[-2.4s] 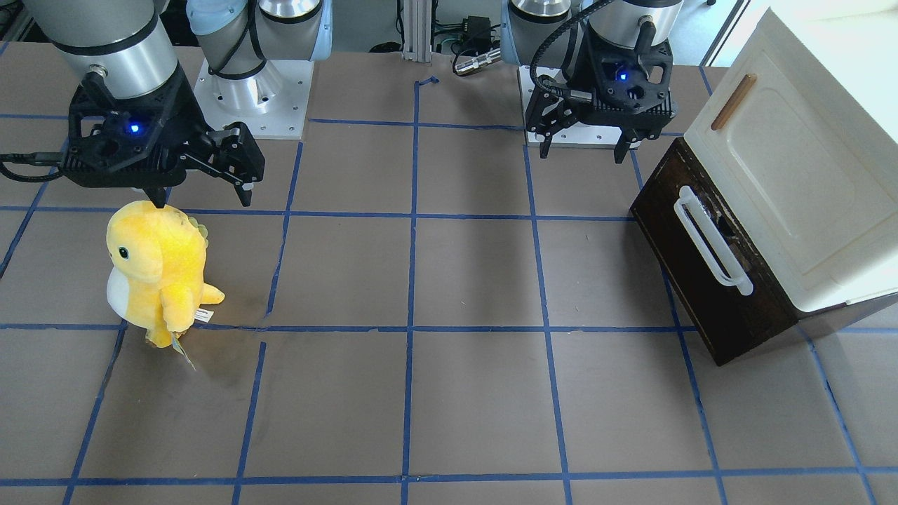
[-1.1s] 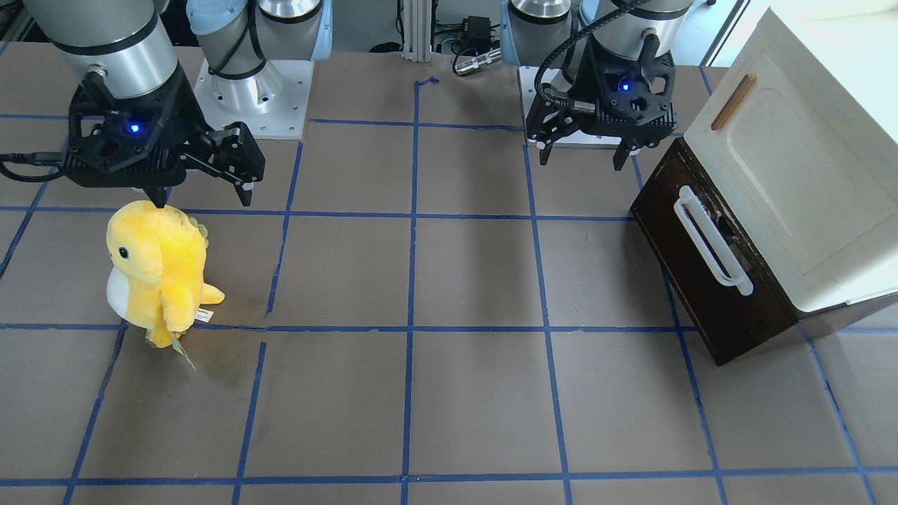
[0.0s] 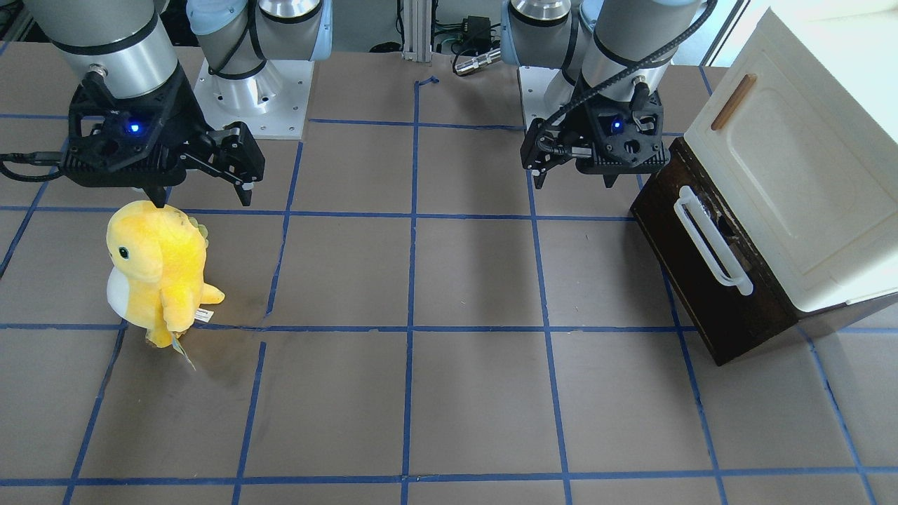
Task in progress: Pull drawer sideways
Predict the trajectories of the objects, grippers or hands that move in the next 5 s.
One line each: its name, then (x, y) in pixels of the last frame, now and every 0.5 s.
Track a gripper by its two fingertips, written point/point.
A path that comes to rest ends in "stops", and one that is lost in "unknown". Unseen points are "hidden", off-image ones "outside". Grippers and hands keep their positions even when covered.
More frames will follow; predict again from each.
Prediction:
robot's left gripper: (602, 183)/(539, 184) (610, 206)/(554, 221) (642, 228)/(589, 244) (669, 236)/(619, 249) (691, 241)/(648, 255) (707, 246)/(664, 261) (721, 243)/(677, 258) (721, 244)/(679, 257) (721, 242)/(680, 251) (721, 238)/(681, 247) (719, 232)/(685, 244)

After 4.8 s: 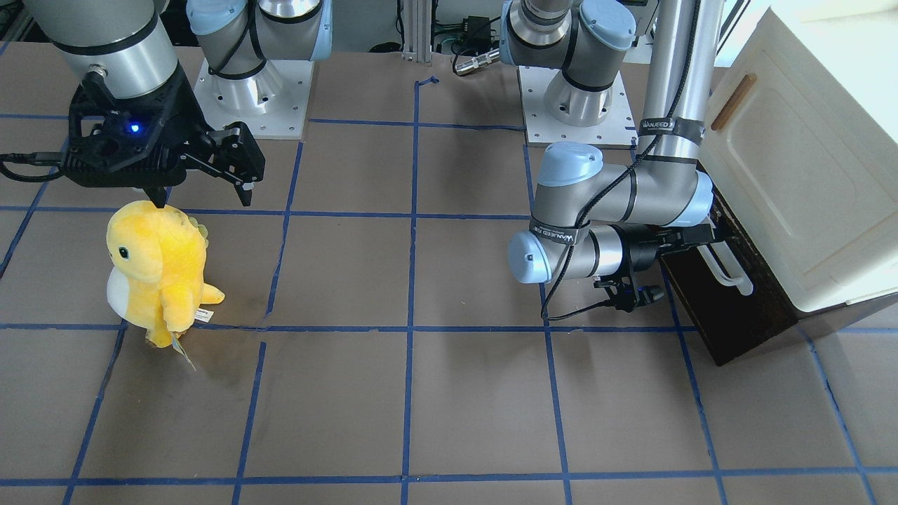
dark wooden drawer with white handle: (779, 234) (779, 234) (779, 234) (778, 235) (777, 236) (776, 237) (770, 238) (763, 239) (755, 240) (747, 241) (742, 242)
robot's left gripper: (720, 233)/(682, 245) (716, 232)/(693, 240) (710, 235)/(698, 240) (709, 237)/(700, 241) (710, 240)/(701, 244) (706, 242)/(697, 246) (695, 244)/(686, 248) (687, 244)/(679, 248) (678, 245)/(670, 249) (671, 245)/(663, 249) (666, 245)/(658, 249)

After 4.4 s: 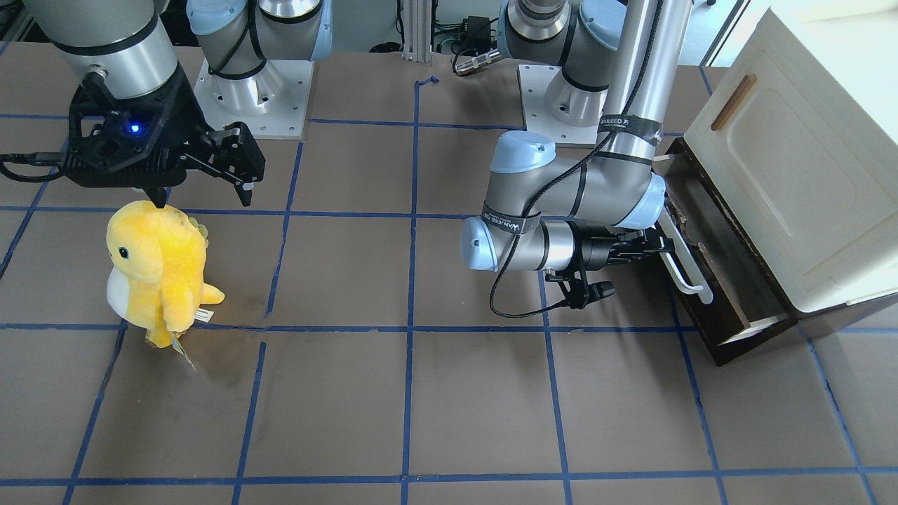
dark wooden drawer with white handle: (748, 241) (743, 242) (738, 243) (733, 244) (728, 245) (723, 246) (717, 247) stops
robot's left gripper: (673, 245)/(664, 248) (667, 245)/(659, 249) (662, 247)/(654, 250) (656, 247)/(648, 251) (652, 247)/(644, 251) (646, 248)/(638, 252) (641, 248)/(633, 252) (644, 246)/(628, 255) (644, 227)/(603, 247) (613, 196)/(552, 212) (613, 156)/(546, 167)

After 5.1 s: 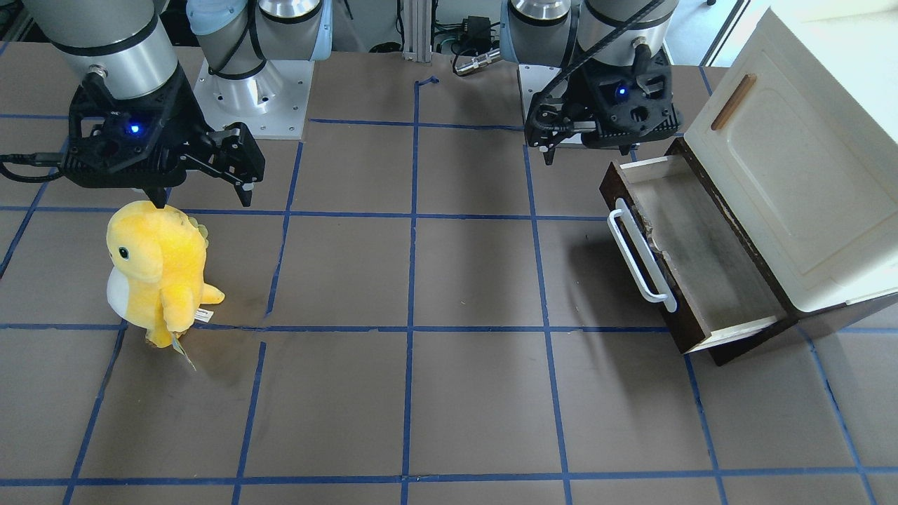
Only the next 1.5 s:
robot's left gripper: (619, 151)/(551, 160) (640, 159)/(573, 162) (642, 167)/(574, 166) (640, 173)/(571, 169)

